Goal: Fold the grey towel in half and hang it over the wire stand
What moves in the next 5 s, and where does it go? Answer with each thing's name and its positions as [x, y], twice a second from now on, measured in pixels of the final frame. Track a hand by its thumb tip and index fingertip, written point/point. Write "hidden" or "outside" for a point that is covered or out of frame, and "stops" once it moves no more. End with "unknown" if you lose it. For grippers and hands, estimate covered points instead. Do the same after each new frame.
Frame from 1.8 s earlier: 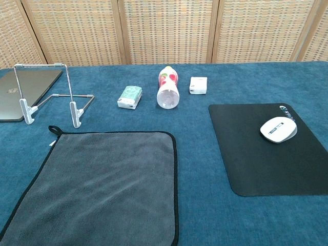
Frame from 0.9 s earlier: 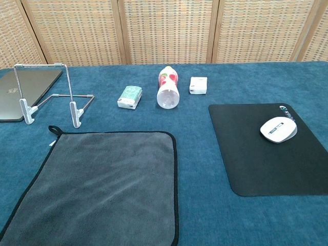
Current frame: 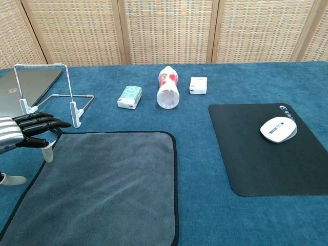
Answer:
grey and blue towel: [100, 191] [100, 191] [100, 191] [101, 191] [104, 191] [115, 191] [129, 191] [134, 190] stops
five-fingered robot hand: [26, 180]/[49, 161] [34, 179]/[54, 166] [38, 176]/[50, 170] [40, 172]/[47, 168] [54, 165]/[61, 162] [92, 161]/[98, 159] [133, 163]/[138, 161] [150, 163]/[162, 156] [152, 157]/[181, 135] [125, 162]/[172, 129] [87, 192]/[131, 179]

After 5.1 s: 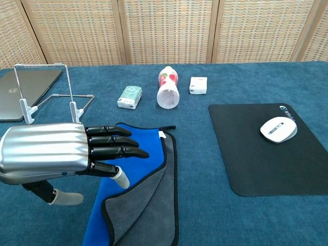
five-fingered robot hand: [83, 198]/[127, 187] [97, 208]/[132, 200] [111, 206]/[123, 207] [150, 221]/[160, 221] [165, 226]/[222, 231] [156, 183]/[215, 166] [128, 135]/[163, 99] [122, 131]/[145, 105] [121, 132]/[140, 108] [122, 136]/[136, 117] [120, 137]/[131, 124]

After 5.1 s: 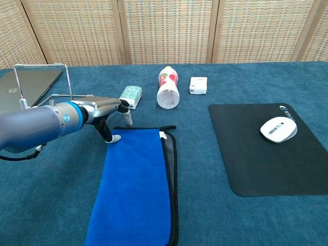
grey and blue towel: [136, 190] [136, 190] [136, 190] [136, 190] [136, 190] [136, 189] [137, 186] [138, 166] [128, 104] [100, 53] [64, 39]
five-fingered robot hand: [120, 137]/[130, 125] [118, 136]/[127, 127] [118, 139]/[125, 129] [118, 140]/[125, 130] [121, 142]/[126, 131] [122, 143]/[124, 134] [124, 137]/[126, 128] [126, 107]/[128, 96] [108, 50]/[111, 38] [89, 13]/[91, 1] outside

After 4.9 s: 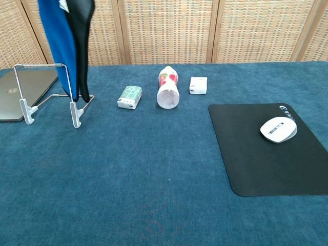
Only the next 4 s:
grey and blue towel: [69, 38] [45, 43] [36, 51] [40, 68] [41, 79] [40, 84] [39, 86] [45, 92] [45, 92]

